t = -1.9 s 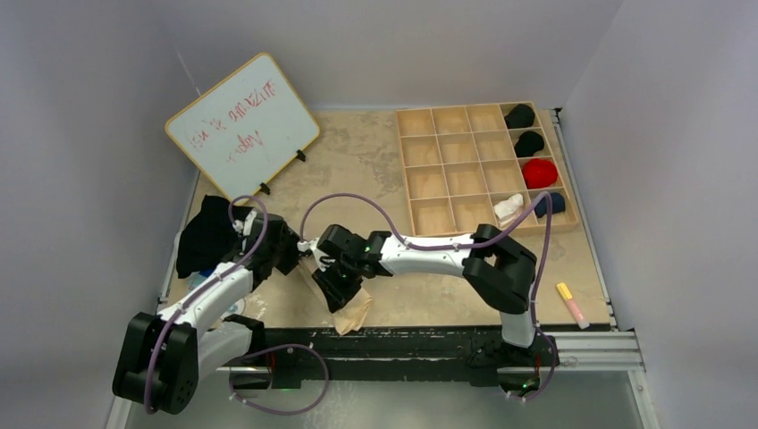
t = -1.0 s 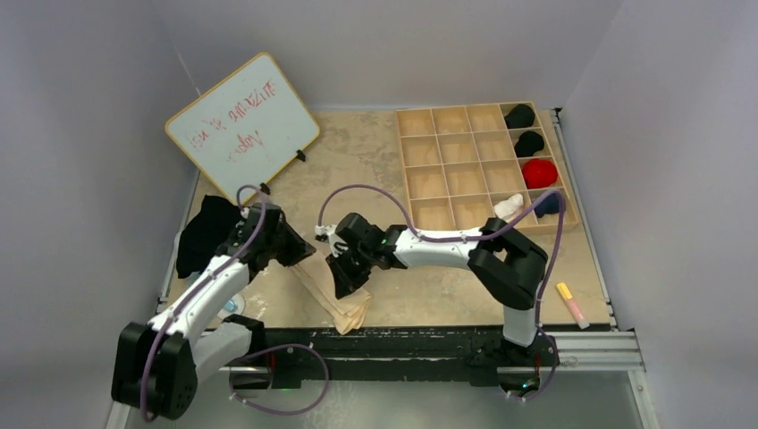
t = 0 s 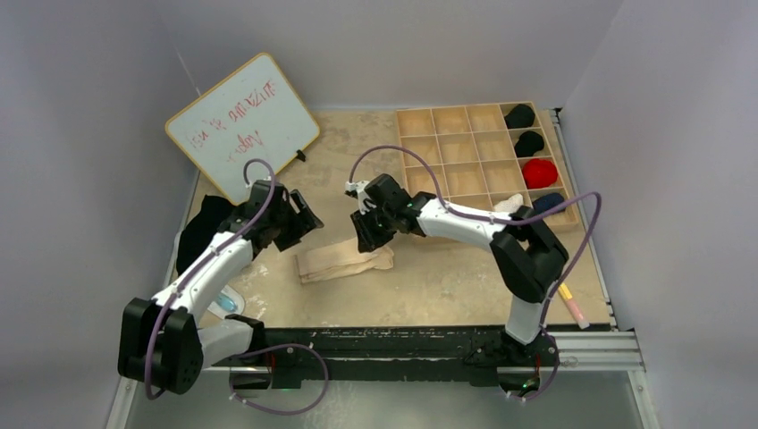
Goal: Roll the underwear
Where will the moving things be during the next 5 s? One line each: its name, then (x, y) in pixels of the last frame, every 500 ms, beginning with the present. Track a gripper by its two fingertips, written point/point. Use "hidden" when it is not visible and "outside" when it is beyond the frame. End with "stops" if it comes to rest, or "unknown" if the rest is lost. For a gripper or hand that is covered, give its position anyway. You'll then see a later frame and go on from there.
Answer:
robot's left gripper: (301, 238)/(322, 224) (313, 238)/(335, 229) (317, 247)/(337, 236) (326, 269)/(343, 257) (328, 277)/(345, 265) (328, 279)/(345, 267) (316, 278)/(334, 265) (312, 280)/(331, 267) stops
robot's right gripper: (360, 250)/(366, 245) (365, 281)/(379, 276) (358, 256)/(375, 254) (355, 230)/(372, 229) (357, 221)/(368, 221) (354, 219)/(369, 217) (355, 257)/(371, 255) (353, 260)/(363, 260) (358, 260)/(362, 260) (355, 262)/(367, 263) (356, 275)/(362, 275)

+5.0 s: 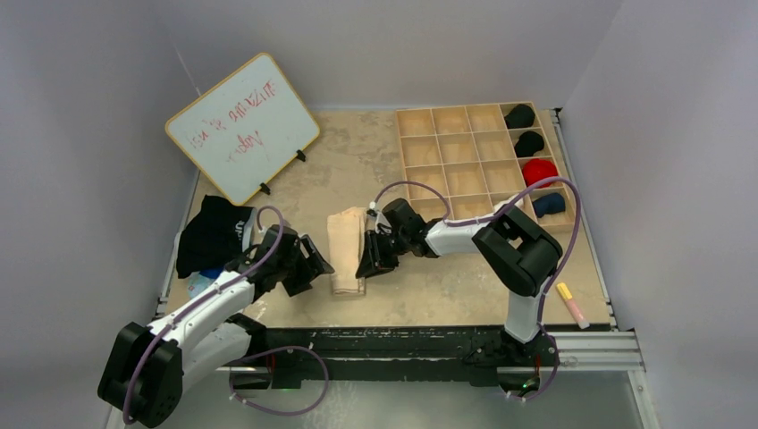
robot's left gripper: (312, 284)/(332, 269) (324, 285)/(340, 273) (340, 292)/(346, 283) (341, 288)/(342, 285) (340, 285)/(342, 283) (337, 286)/(339, 284) (334, 285)/(336, 283) (334, 284)/(337, 282) (332, 286)/(334, 284) stops
robot's right gripper: (357, 276)/(362, 276) (362, 277)/(363, 277) (363, 278)/(364, 278) (360, 277)/(364, 278) (361, 233)/(374, 225) (376, 228)/(399, 205) (375, 290)/(373, 258) (364, 309)/(357, 286) (354, 298)/(348, 280) (350, 292)/(347, 284) (347, 284)/(347, 284)

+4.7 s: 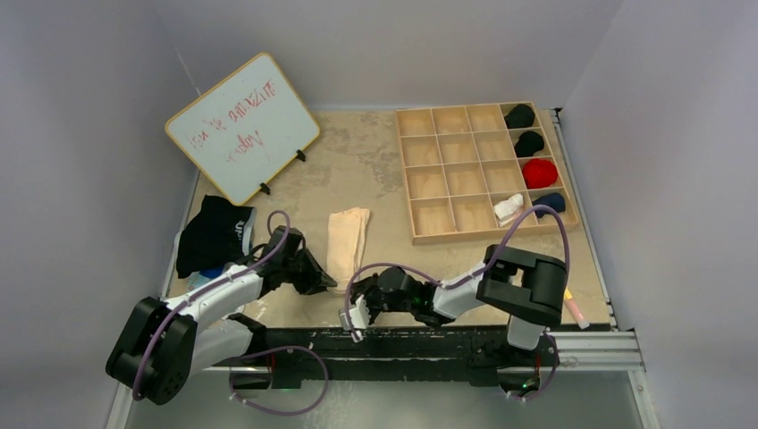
beige underwear: (346, 251) (348, 250) (348, 252) (347, 253) (347, 252) (347, 252) (346, 253) (346, 255) (347, 260) (351, 263) (353, 266)
robot's left gripper: (332, 285)/(335, 283) (327, 291)/(340, 278) (334, 290)/(342, 277) (334, 284)/(336, 281) (333, 285)/(335, 281) (333, 285)/(335, 281) (333, 285)/(335, 282) (331, 286)/(333, 282) (319, 285)/(329, 268) (313, 276)/(327, 260) (322, 283)/(336, 270)
robot's right gripper: (348, 290)/(347, 287) (349, 281)/(349, 281) (345, 286)/(345, 286) (347, 292)/(344, 274) (352, 307)/(345, 289) (347, 294)/(342, 280) (344, 293)/(340, 282) (341, 291)/(341, 291) (344, 291)/(344, 291) (355, 292)/(355, 292) (362, 288)/(362, 288)

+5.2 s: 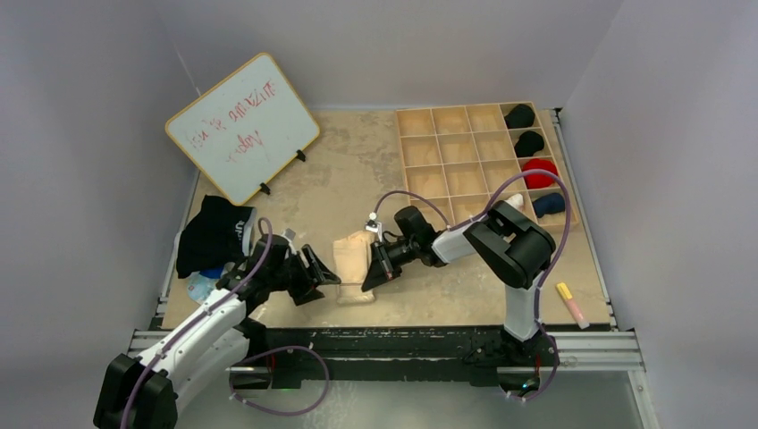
robot's left gripper: (324, 292)/(339, 279) (333, 301)/(344, 287) (343, 295)/(347, 290) (343, 287)/(345, 285) (342, 287)/(344, 285) (341, 287)/(343, 285) (340, 286)/(342, 284) (337, 282)/(339, 280) (325, 288)/(338, 275) (326, 287)/(335, 275) (328, 283)/(330, 280)
robot's right gripper: (364, 288)/(364, 288) (364, 288)/(364, 288) (364, 288)/(364, 288) (366, 274)/(372, 267) (363, 245)/(378, 219) (357, 304)/(353, 278) (357, 292)/(355, 279) (354, 287)/(353, 282) (352, 283)/(352, 282) (348, 288)/(348, 287) (346, 298)/(345, 284)

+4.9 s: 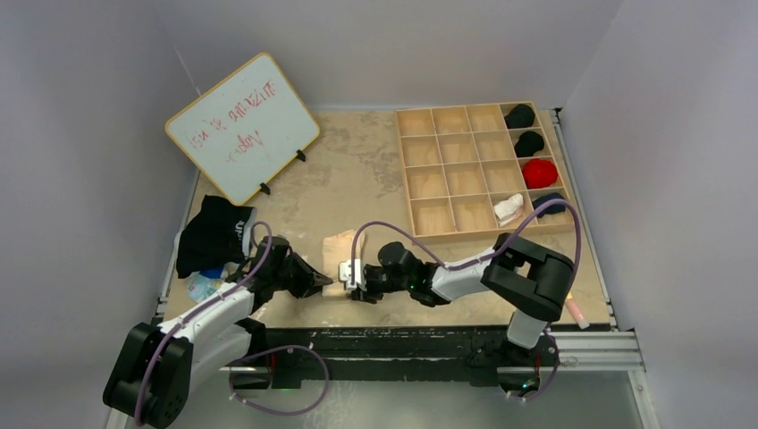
robot's left gripper: (328, 283)/(330, 280) (330, 282)/(332, 279) (324, 282)/(331, 272) (316, 281)/(327, 268) (323, 278)/(334, 267) (328, 287)/(339, 276) stops
robot's right gripper: (346, 297)/(345, 283) (346, 293)/(345, 284) (346, 284)/(346, 283) (348, 282)/(348, 282) (355, 279)/(355, 279) (358, 279)/(358, 279) (358, 279)/(359, 280) (357, 278)/(359, 279) (362, 278)/(370, 270) (368, 285)/(369, 256) (360, 292)/(356, 273)

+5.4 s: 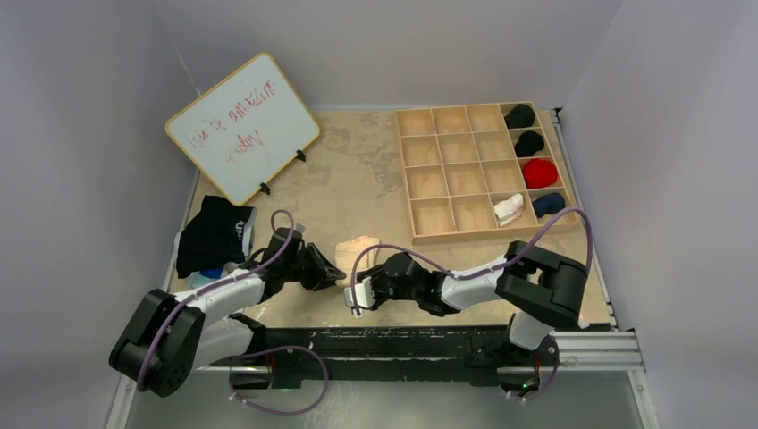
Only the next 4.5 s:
robot's left gripper: (339, 279)/(343, 276) (333, 279)/(338, 275) (328, 278)/(340, 266) (328, 277)/(341, 266) (324, 283)/(338, 273) (335, 277)/(343, 270) stops
robot's right gripper: (358, 284)/(357, 274) (352, 280)/(352, 280) (351, 280)/(351, 280) (352, 276)/(352, 276) (356, 275)/(356, 275) (358, 274)/(358, 274) (360, 272)/(362, 267) (363, 274)/(366, 254) (361, 287)/(357, 267) (352, 274)/(352, 274)

